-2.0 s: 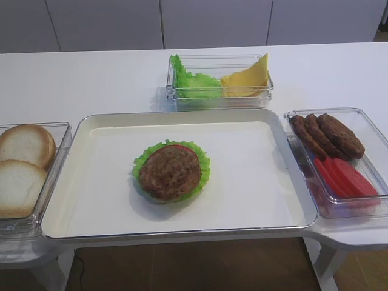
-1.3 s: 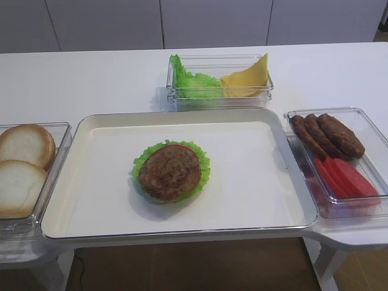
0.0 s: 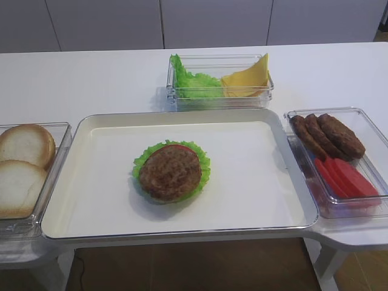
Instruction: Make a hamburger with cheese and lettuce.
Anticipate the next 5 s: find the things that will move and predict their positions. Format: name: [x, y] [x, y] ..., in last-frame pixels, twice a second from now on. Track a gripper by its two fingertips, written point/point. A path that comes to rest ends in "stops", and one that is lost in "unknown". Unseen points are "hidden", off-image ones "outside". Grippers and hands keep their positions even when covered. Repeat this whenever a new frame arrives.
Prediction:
robot's right gripper: outside outside outside [317, 33]/[341, 38] [273, 40]/[291, 46] [259, 55]/[273, 60] [259, 58]/[268, 61] [261, 59]/[263, 60] [262, 58]/[262, 59] [266, 52]/[266, 52] [266, 53]/[266, 53]

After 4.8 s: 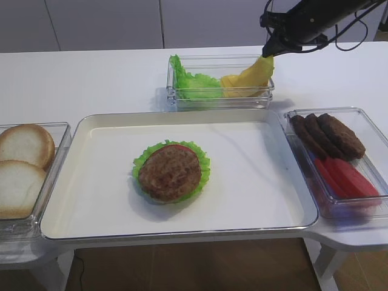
yellow cheese slice: [255, 75] [255, 75] [255, 75] [258, 70] [254, 66] [249, 62] [260, 35] [273, 28] [248, 53] [199, 94] [170, 136]
robot's right gripper: [266, 53]/[266, 53] [265, 53]/[268, 55] [266, 55]/[267, 55] [266, 47]/[267, 47] [251, 34]/[251, 34] [250, 34]/[250, 34] [261, 11]/[261, 11] outside [244, 22]/[244, 23] [162, 60]/[163, 60] [130, 117]/[130, 117]

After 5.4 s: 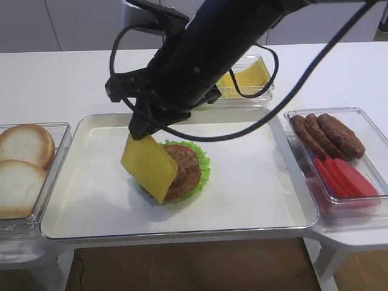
yellow cheese slice: [149, 165] [153, 169] [163, 174] [167, 173] [168, 171] stops
robot's right gripper: [135, 129]/[136, 129] [140, 135]/[141, 135] [159, 134]/[159, 134] [166, 137]/[166, 137] [169, 132]/[169, 132] [166, 133]/[172, 130] [162, 136]/[180, 126] [186, 136]/[212, 118] [265, 89]/[293, 81] outside outside

